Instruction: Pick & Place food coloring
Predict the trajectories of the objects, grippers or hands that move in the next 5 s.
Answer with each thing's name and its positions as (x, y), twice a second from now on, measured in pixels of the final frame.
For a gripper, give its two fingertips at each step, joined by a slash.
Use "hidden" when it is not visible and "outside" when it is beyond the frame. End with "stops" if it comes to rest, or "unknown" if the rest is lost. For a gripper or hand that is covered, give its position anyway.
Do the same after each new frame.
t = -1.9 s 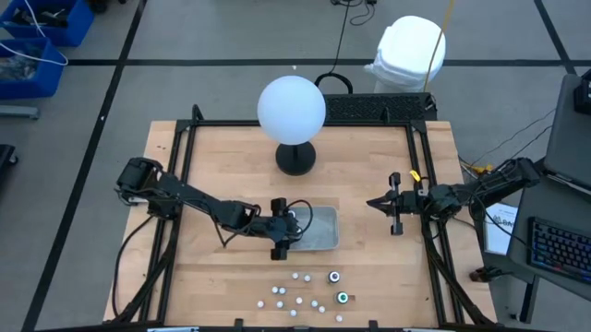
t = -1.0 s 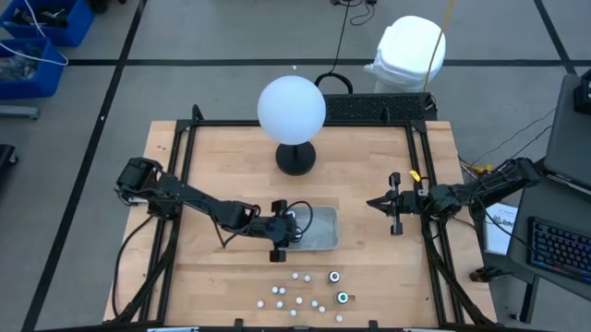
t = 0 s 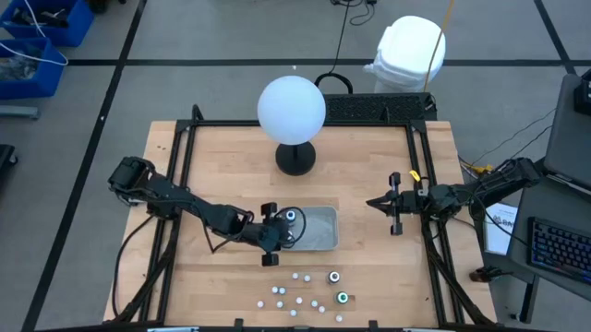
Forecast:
robot's left gripper: (289, 229)/(290, 238) (288, 231)/(288, 240) (287, 230)/(287, 240) (287, 228)/(287, 244) (284, 213)/(285, 232) (289, 205)/(287, 222) (290, 209)/(288, 225) (292, 204)/(290, 220) stops

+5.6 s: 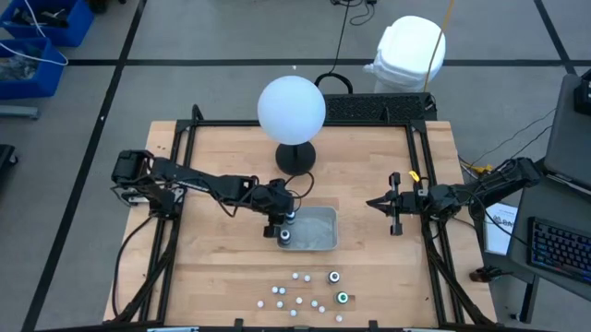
robot's left gripper: (291, 210)/(290, 218) (289, 212)/(288, 220) (287, 212)/(286, 220) (287, 211)/(286, 220) (287, 211)/(285, 224) (295, 206)/(293, 220) (307, 243)/(301, 260) (271, 214)/(271, 215) (254, 201)/(254, 202) stops
robot's right gripper: (367, 202)/(367, 202) (367, 202)/(367, 202) (367, 202)/(367, 202) (367, 202)/(367, 202) (367, 202)/(367, 202) (367, 202)/(367, 202) (367, 202)/(367, 202) (367, 202)/(367, 202) (369, 195)/(369, 195) (353, 226)/(353, 226) (348, 286)/(348, 286)

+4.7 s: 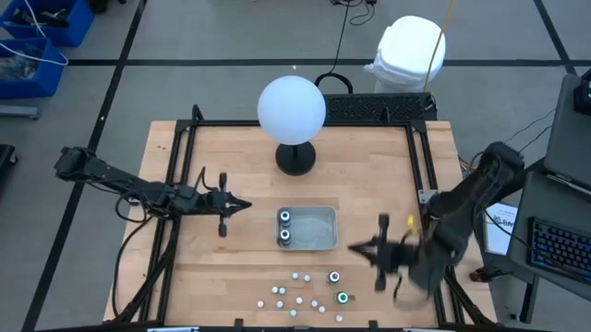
green food coloring bottle: (341, 298) (341, 298) (341, 298) (341, 298) (341, 298) (341, 298) (342, 299) (332, 271) (322, 244) (310, 224) (299, 218)
robot's right gripper: (348, 249)/(348, 249) (350, 290)/(350, 289) (352, 314)/(349, 298) (344, 307)/(341, 291) (340, 306)/(338, 290) (341, 308)/(338, 292) (342, 305)/(339, 295) (344, 315)/(341, 306) (342, 263)/(341, 254) (306, 216)/(307, 208) (296, 220)/(297, 212)

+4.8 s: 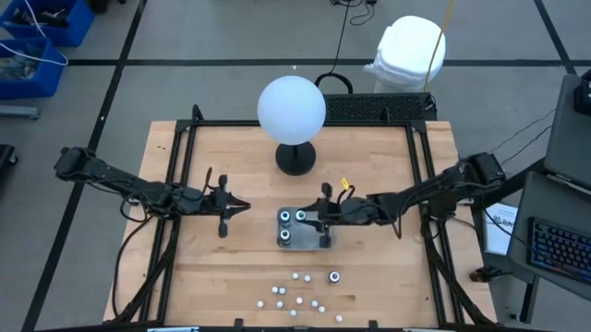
robot's right gripper: (297, 219)/(298, 211) (293, 219)/(294, 211) (293, 219)/(294, 213) (291, 220)/(292, 214) (291, 222)/(292, 213) (293, 219)/(295, 208) (333, 254)/(334, 240) (331, 263)/(333, 250) (330, 282)/(329, 265) (334, 285)/(332, 265) (338, 284)/(335, 265)

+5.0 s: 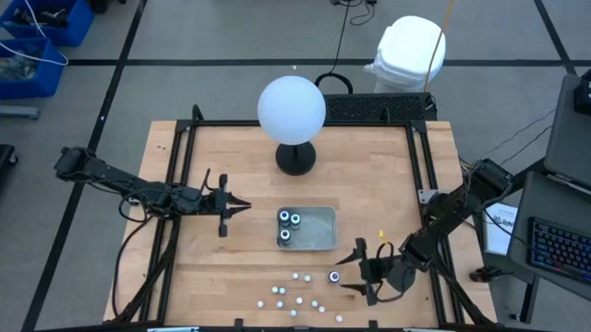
purple food coloring bottle: (333, 278) (333, 278) (333, 278) (333, 277) (323, 266) (312, 244) (303, 232) (300, 233) stops
robot's right gripper: (338, 284)/(335, 265) (332, 287)/(329, 268) (332, 287)/(328, 269) (331, 282)/(329, 273) (322, 268)/(320, 259) (305, 233)/(306, 225) (299, 234)/(300, 226) (295, 233)/(297, 226) stops

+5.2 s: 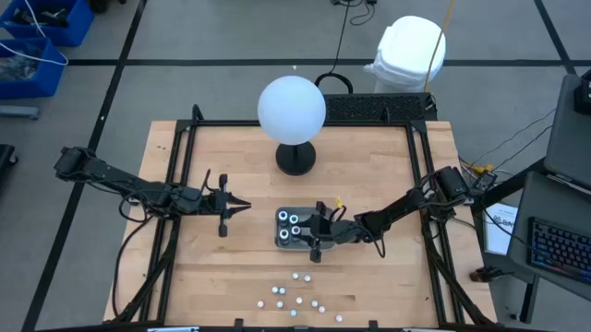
robot's left gripper: (252, 204)/(252, 207) (252, 204)/(252, 207) (252, 204)/(252, 207) (252, 205)/(252, 207) (252, 205)/(252, 207) (252, 205)/(252, 207) (252, 208)/(252, 211) (246, 229)/(245, 232) (252, 256)/(251, 258) (271, 275)/(270, 277) (270, 265)/(269, 267)
robot's right gripper: (293, 234)/(294, 227) (293, 238)/(295, 228) (292, 243)/(293, 229) (290, 243)/(292, 227) (312, 255)/(315, 238) (335, 243)/(336, 235) (337, 238)/(337, 237) (337, 233)/(337, 233) (337, 233)/(337, 233) (337, 233)/(337, 233) (335, 244)/(335, 241)

